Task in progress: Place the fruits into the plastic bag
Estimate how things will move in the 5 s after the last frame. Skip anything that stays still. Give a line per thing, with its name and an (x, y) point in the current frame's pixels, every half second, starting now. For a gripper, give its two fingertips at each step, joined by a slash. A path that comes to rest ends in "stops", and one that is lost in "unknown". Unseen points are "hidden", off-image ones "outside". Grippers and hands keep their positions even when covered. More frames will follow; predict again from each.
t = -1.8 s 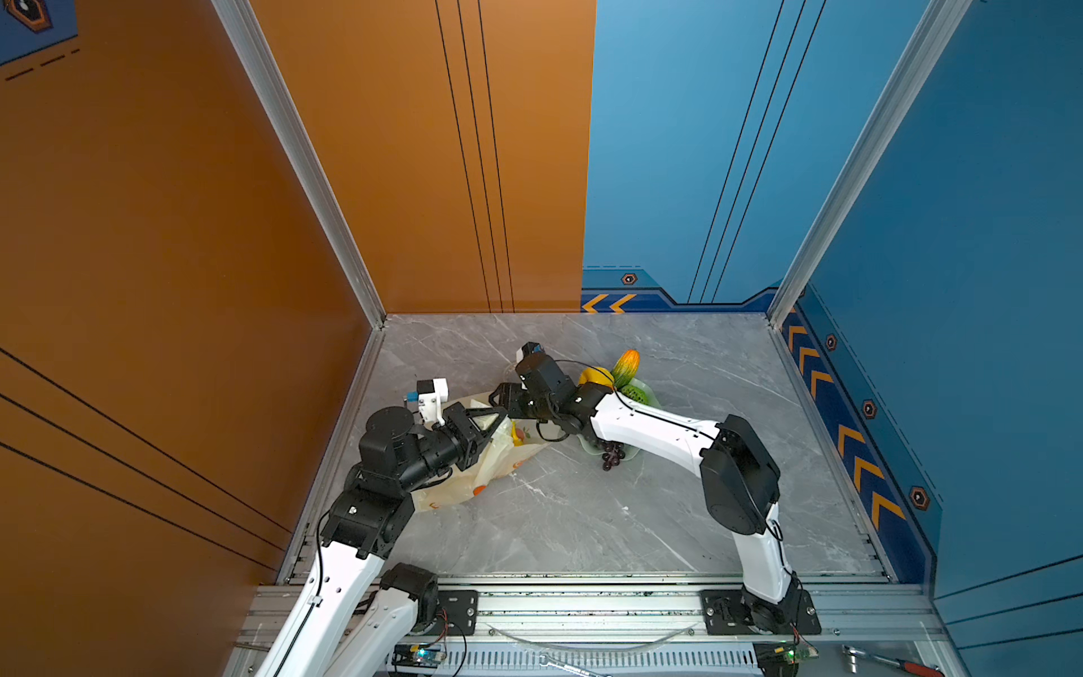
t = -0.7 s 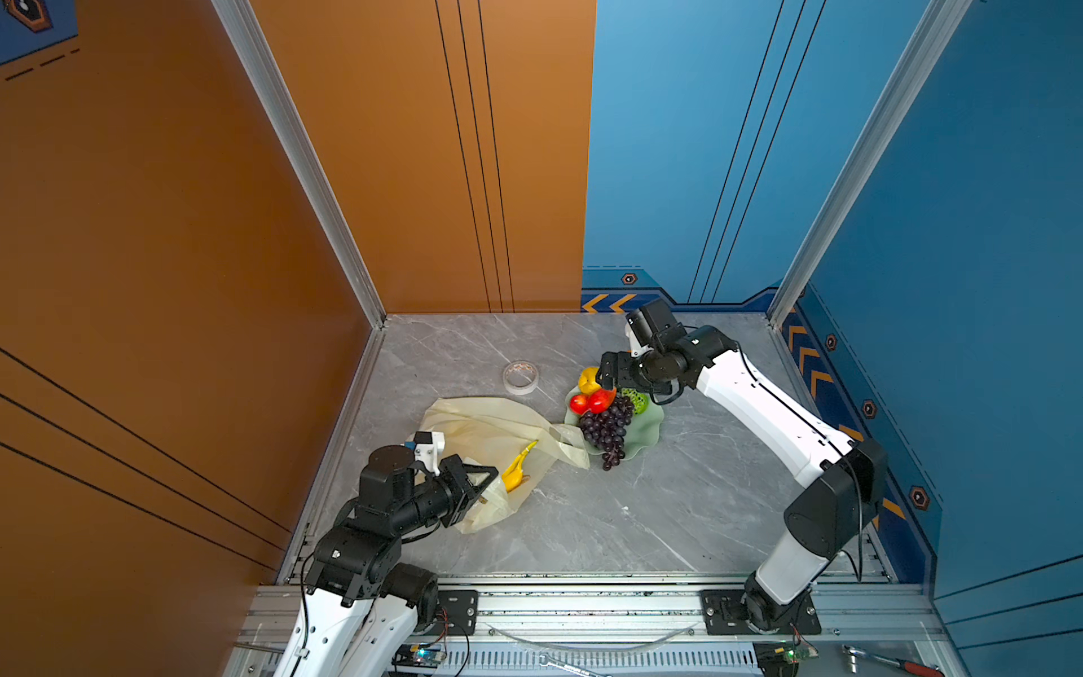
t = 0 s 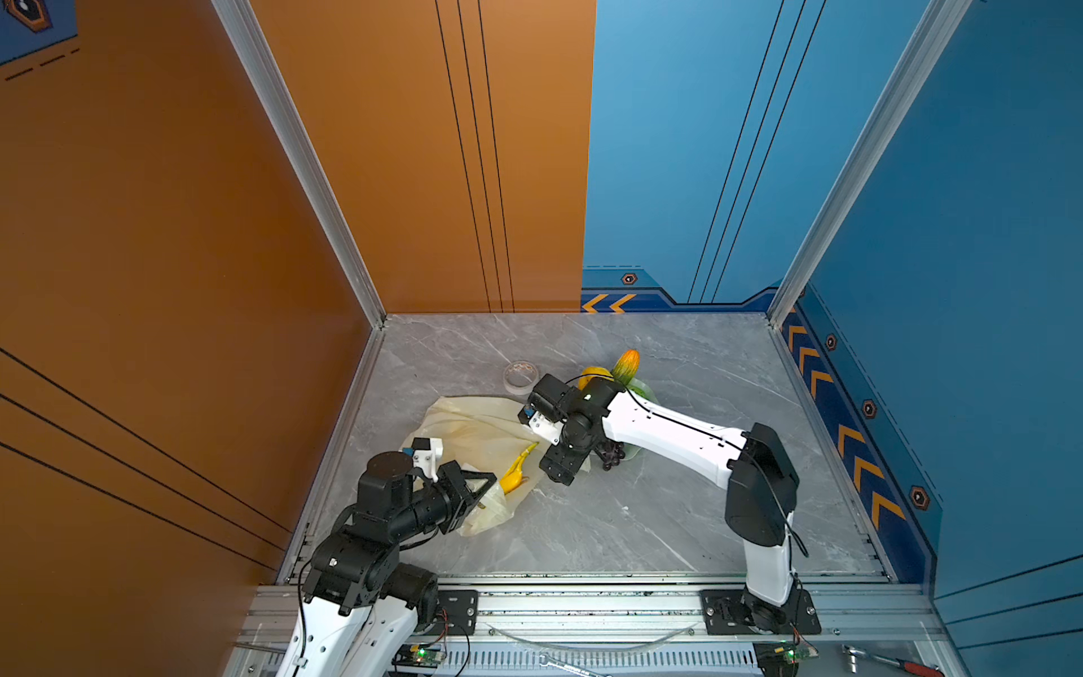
cream plastic bag: (487, 457) (487, 455) (496, 451) (504, 447) (513, 442) (521, 436) (530, 429) stops
banana bunch: (511, 469) (509, 471) (512, 466) (514, 461) (516, 456) (515, 452) stops
robot's left gripper: (494, 478)/(495, 477) (491, 482)/(491, 482) (487, 489)/(487, 489) (473, 449)/(473, 449) (478, 483)/(479, 482) (481, 473)/(481, 472) (473, 465)/(474, 464) (469, 461)/(469, 461) stops
robot's right gripper: (554, 477)/(575, 444) (558, 446)/(560, 442) (556, 433)/(557, 432) (532, 316)/(533, 316) (553, 357)/(557, 357) (618, 335)/(657, 338) (621, 374)/(656, 385) (594, 388)/(623, 400) (587, 388)/(612, 398) stops

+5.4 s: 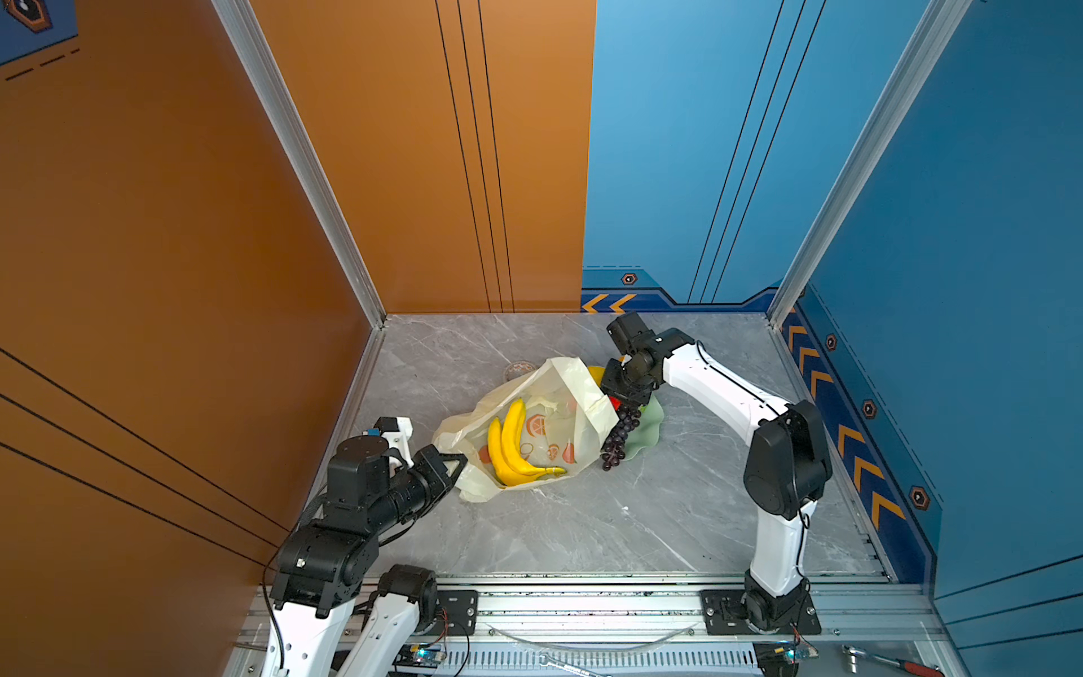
cream plastic bag: (530, 428) (530, 427) (531, 427) (527, 431) (522, 436) (518, 438) (515, 439) (507, 440) (493, 440) (495, 441) (507, 442)
banana bunch: (514, 447) (514, 447) (514, 447) (513, 448) (511, 450) (510, 451) (510, 451) (501, 452) (480, 451) stops
red apple: (611, 401) (610, 381) (609, 361) (576, 392) (535, 435) (513, 451) (496, 460) (483, 467) (475, 472) stops
robot's left gripper: (465, 458)/(465, 458) (465, 458)/(465, 457) (467, 454)/(467, 454) (470, 447)/(470, 446) (472, 450)/(473, 450) (472, 455)/(472, 454) (468, 460)/(468, 459) (451, 468)/(451, 468) (434, 485)/(434, 484) (439, 470)/(440, 469) (445, 459)/(445, 459)
robot's right gripper: (604, 393)/(620, 400) (629, 365)/(644, 375) (619, 341)/(633, 350) (535, 390)/(551, 394) (518, 433)/(535, 434) (495, 438)/(513, 438) (466, 447)/(506, 447) (517, 392)/(558, 393) (490, 400)/(527, 399) (500, 370)/(538, 371) (485, 379)/(515, 389)

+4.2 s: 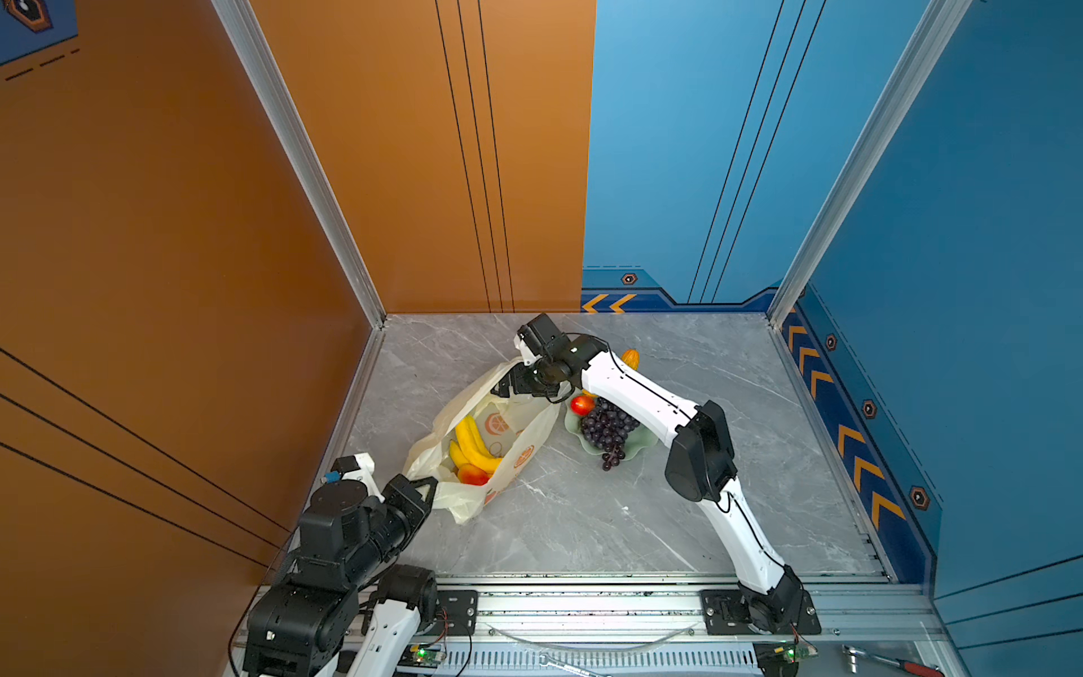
cream plastic bag: (487, 440) (499, 441) (512, 442) (516, 450) (489, 486) (485, 493) stops
banana bunch: (472, 450) (480, 448) (488, 445) (490, 450) (471, 483) (469, 495) (470, 502) stops
robot's left gripper: (435, 480)/(435, 480) (442, 464)/(442, 463) (445, 458)/(445, 458) (427, 451)/(427, 451) (425, 464)/(426, 464) (429, 467)/(429, 466) (434, 475)/(434, 474) stops
robot's right gripper: (494, 389)/(531, 390) (494, 359)/(527, 365) (487, 364)/(516, 372) (625, 289)/(652, 310) (614, 357)/(652, 369) (585, 367)/(622, 372) (577, 375)/(617, 375) (577, 379)/(616, 379) (578, 380)/(614, 379) (582, 381)/(615, 380) (587, 380)/(612, 380)

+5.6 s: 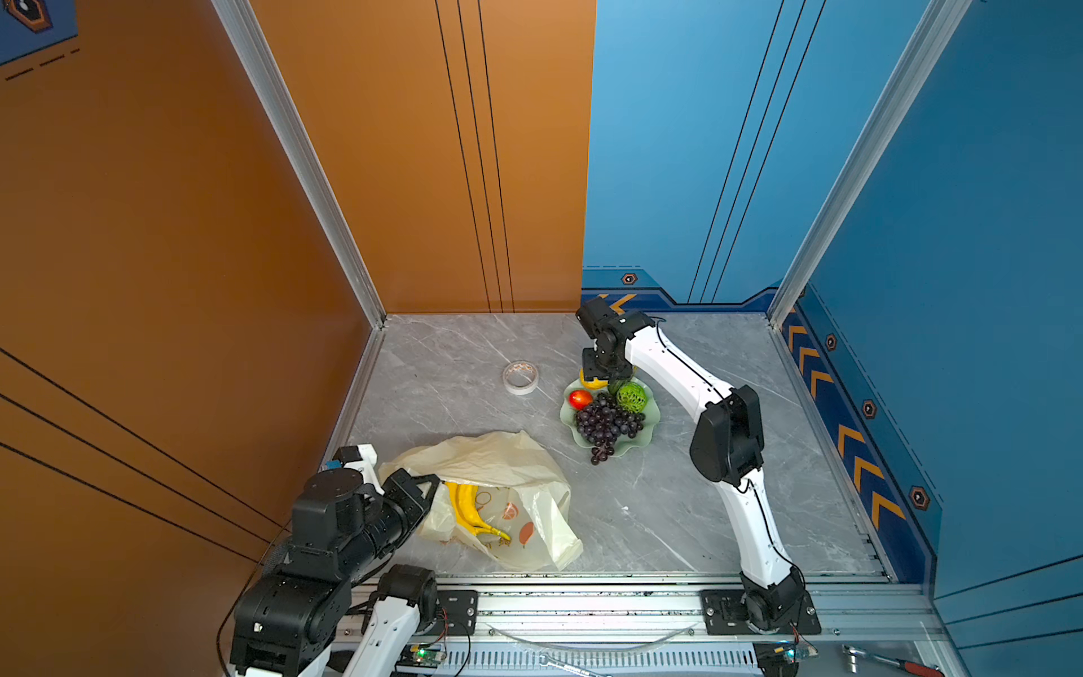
cream plastic bag: (487, 496) (487, 496) (487, 496) (487, 496) (487, 494) (493, 486) (497, 460) (491, 450) (487, 450) (487, 456) (487, 463)
banana bunch: (472, 509) (472, 509) (472, 509) (474, 508) (476, 503) (476, 488) (472, 463) (473, 466) (481, 481) (486, 481) (491, 482)
round yellow fruit: (594, 372) (609, 343) (619, 327) (567, 372) (499, 489) (520, 499) (517, 433) (503, 438) (491, 481) (494, 495) (497, 510)
robot's left gripper: (437, 478)/(438, 478) (437, 478)/(437, 478) (436, 476)/(436, 476) (441, 468)/(442, 468) (446, 454)/(447, 453) (450, 450)/(451, 450) (454, 457)/(454, 457) (459, 473)/(459, 473) (462, 483)/(462, 482) (461, 492)/(461, 491) (462, 498)/(463, 498)
robot's right gripper: (590, 375)/(613, 374) (603, 346)/(625, 347) (622, 324)/(640, 332) (559, 374)/(570, 379) (501, 491)/(517, 484) (519, 501)/(537, 488) (522, 439)/(541, 431) (511, 432)/(530, 424) (486, 477)/(508, 463) (519, 481)/(550, 467) (490, 441)/(522, 432)

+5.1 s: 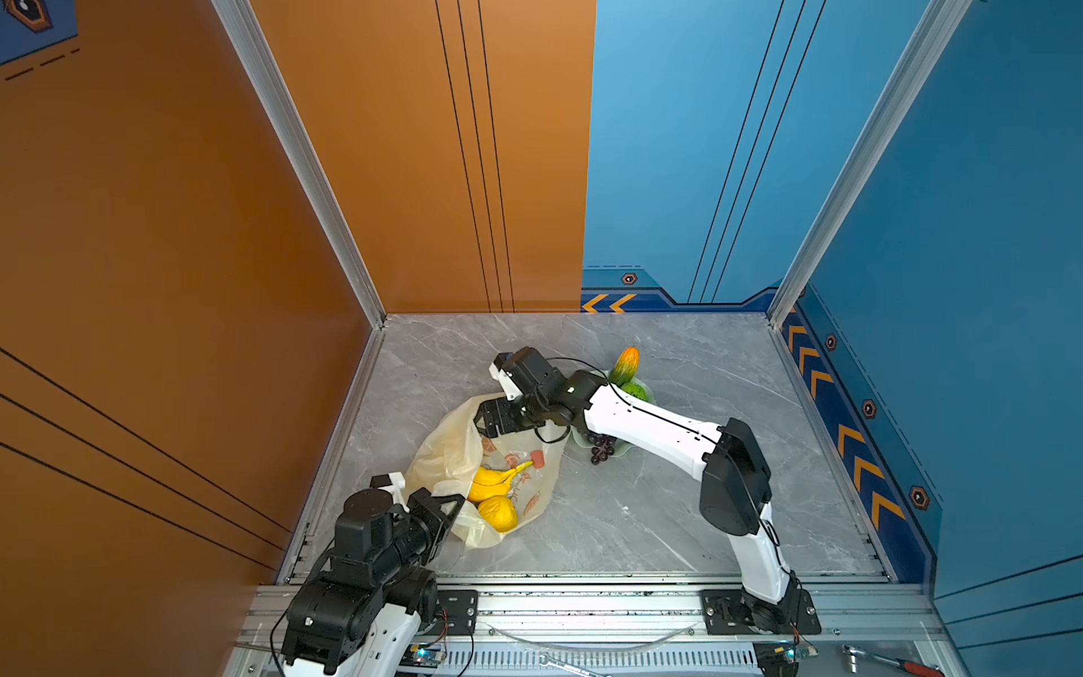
cream plastic bag: (487, 464) (484, 460) (520, 449) (521, 449) (490, 459) (502, 475) (484, 452) (467, 434) (471, 446) (476, 454) (475, 454)
banana bunch: (492, 482) (491, 481) (526, 463) (524, 452) (479, 457) (488, 474) (474, 458) (458, 448) (474, 462) (487, 471) (488, 471)
red apple: hidden hidden (504, 474) (523, 460) hidden hidden hidden hidden hidden hidden hidden
round yellow fruit: (498, 513) (499, 511) (518, 487) (538, 481) hidden hidden hidden hidden hidden hidden hidden
robot's left gripper: (463, 498)/(463, 498) (464, 500)/(464, 499) (467, 490)/(467, 489) (459, 485)/(459, 484) (408, 491)/(408, 490) (433, 509)/(433, 508) (429, 455)/(429, 455) (424, 373)/(424, 372) (451, 470)/(452, 470) stops
robot's right gripper: (475, 425)/(507, 419) (480, 403)/(517, 405) (567, 373)/(602, 378) (565, 382)/(601, 388) (489, 324)/(520, 330) (494, 406)/(526, 414) (466, 325)/(495, 338) (461, 281)/(478, 303) (488, 363)/(513, 386) (510, 396)/(541, 428) (490, 423)/(524, 451)

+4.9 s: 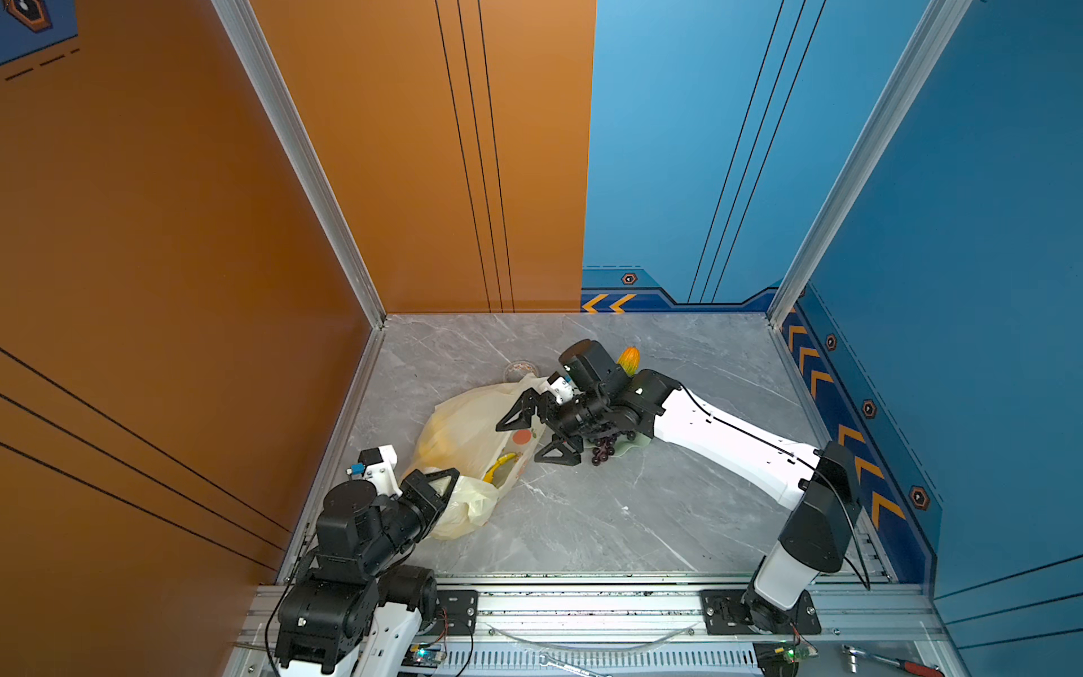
orange-green papaya: (623, 369) (623, 369) (623, 369) (623, 369) (623, 369) (623, 369) (623, 369) (623, 369) (629, 353) (640, 327) (616, 333)
robot's right gripper: (500, 429)/(535, 458) (431, 375)/(459, 403) (450, 394)/(480, 424) (499, 403)/(538, 424) (624, 357)/(667, 366) (612, 367)/(649, 371) (612, 361)/(641, 365) (611, 362)/(635, 366) (616, 359)/(631, 362) (632, 320)/(647, 324) (624, 308)/(637, 315)

